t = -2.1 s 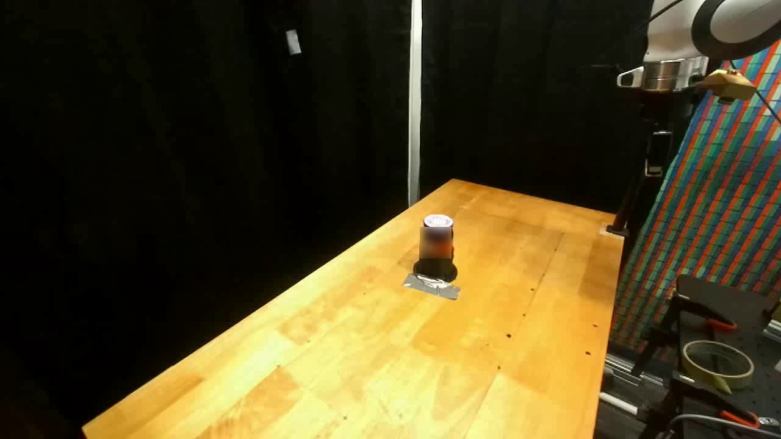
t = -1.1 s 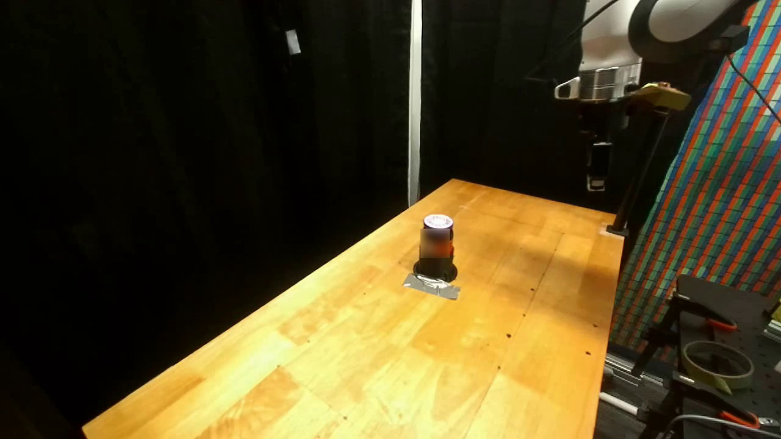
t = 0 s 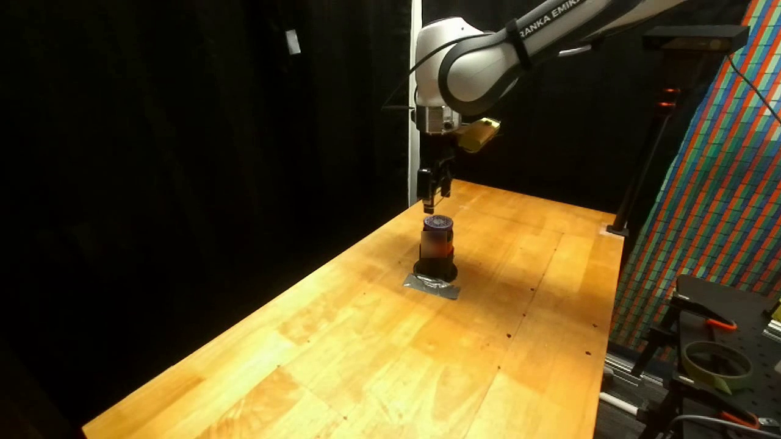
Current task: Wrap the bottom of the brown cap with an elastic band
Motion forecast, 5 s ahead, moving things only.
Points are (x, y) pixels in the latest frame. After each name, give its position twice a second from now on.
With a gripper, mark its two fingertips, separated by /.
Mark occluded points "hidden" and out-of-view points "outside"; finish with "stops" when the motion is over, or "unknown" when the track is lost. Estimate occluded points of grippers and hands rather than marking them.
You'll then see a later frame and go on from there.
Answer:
elastic band: (437, 202) (434, 208) (430, 213) (427, 219) (433, 224) (438, 229) (442, 231) stops
gripper: (446, 196)/(431, 212) (439, 209)/(423, 223) (440, 219)/(425, 232) (440, 221)/(425, 235) (442, 224)/(428, 239) (449, 230)/(436, 245) (449, 231)/(436, 246) (459, 232)/(446, 246) (466, 233)/(452, 247) (479, 238)/(464, 251) (472, 236)/(457, 250)

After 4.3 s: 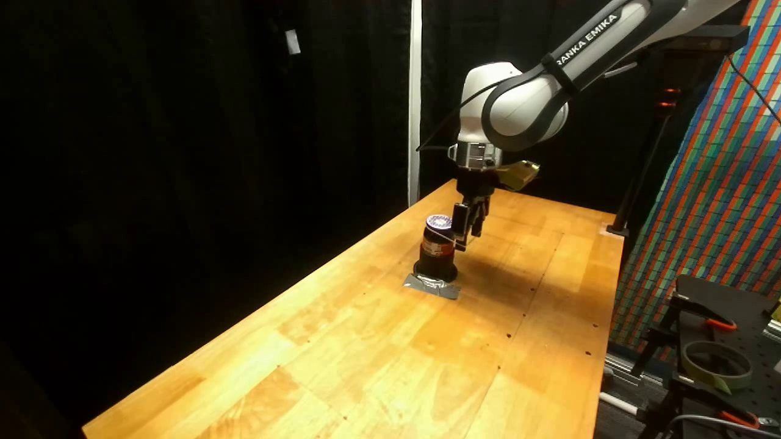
gripper: (476, 236)/(462, 250) (476, 238)/(461, 252) (465, 235)/(450, 249) (453, 230)/(439, 246) (445, 227)/(432, 244) (440, 223)/(428, 242) (440, 220)/(429, 239) (434, 221)/(425, 241) (438, 224)/(429, 244) (458, 229)/(450, 248) (472, 231)/(464, 246)

